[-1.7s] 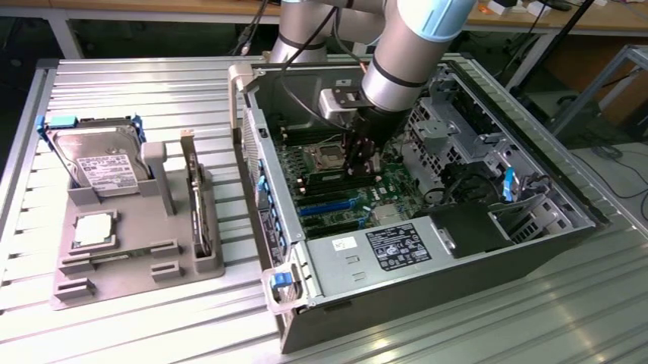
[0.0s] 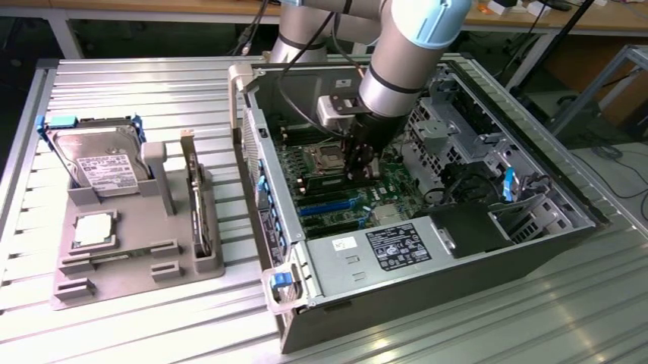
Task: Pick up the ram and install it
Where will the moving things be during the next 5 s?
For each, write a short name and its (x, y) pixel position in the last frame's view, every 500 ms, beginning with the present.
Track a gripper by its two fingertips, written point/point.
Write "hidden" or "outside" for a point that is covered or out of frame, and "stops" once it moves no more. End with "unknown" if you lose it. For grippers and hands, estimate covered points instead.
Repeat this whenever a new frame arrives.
gripper: (346, 178)/(346, 180) (345, 179)/(346, 181) (346, 179)/(347, 181) (346, 179)/(347, 181) (346, 180)/(347, 182) (346, 180)/(347, 182) (346, 181)/(347, 182) (346, 181)/(347, 183) (345, 180)/(347, 184) (348, 172)/(350, 175) (352, 166)/(352, 166)

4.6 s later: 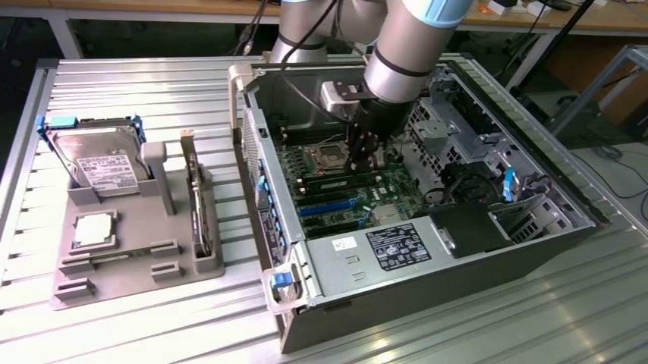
gripper: (350, 171)/(350, 172) (352, 166)/(352, 166) (352, 166)/(352, 166) (352, 166)/(352, 166) (356, 165)/(356, 165) (368, 168)/(368, 168) (373, 169)/(373, 169) (374, 172)/(374, 172) (373, 174)/(373, 174) (362, 171)/(362, 171) (341, 175)/(341, 176)

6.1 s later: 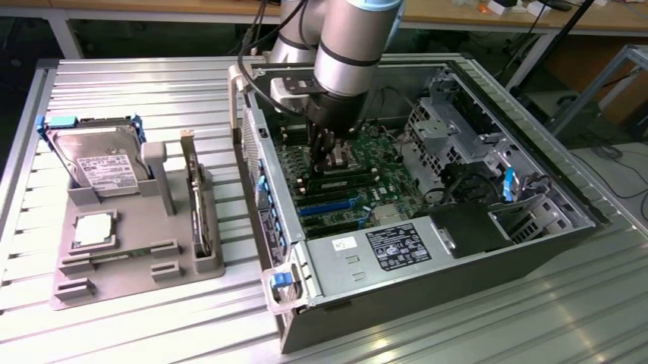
gripper: (314, 175)/(314, 175) (314, 179)/(315, 179) (314, 183)/(314, 183) (318, 180)/(318, 180) (336, 175)/(336, 175) (344, 170)/(344, 170) (347, 166)/(347, 166) (368, 156)/(368, 156) (391, 144)/(391, 144) (395, 136)/(395, 137) (395, 136)/(395, 136)

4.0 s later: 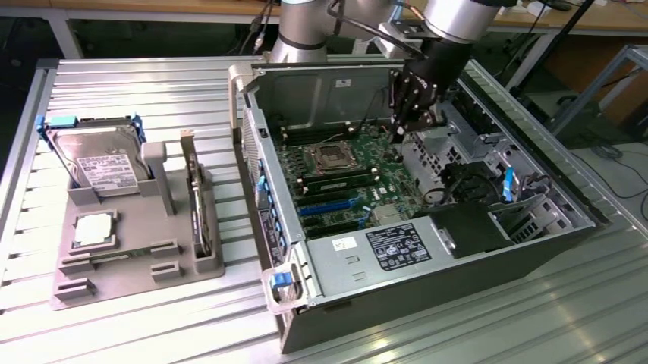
gripper: (391, 144)/(391, 144) (395, 136)/(395, 137) (395, 136)/(395, 136) (395, 135)/(395, 136) stops

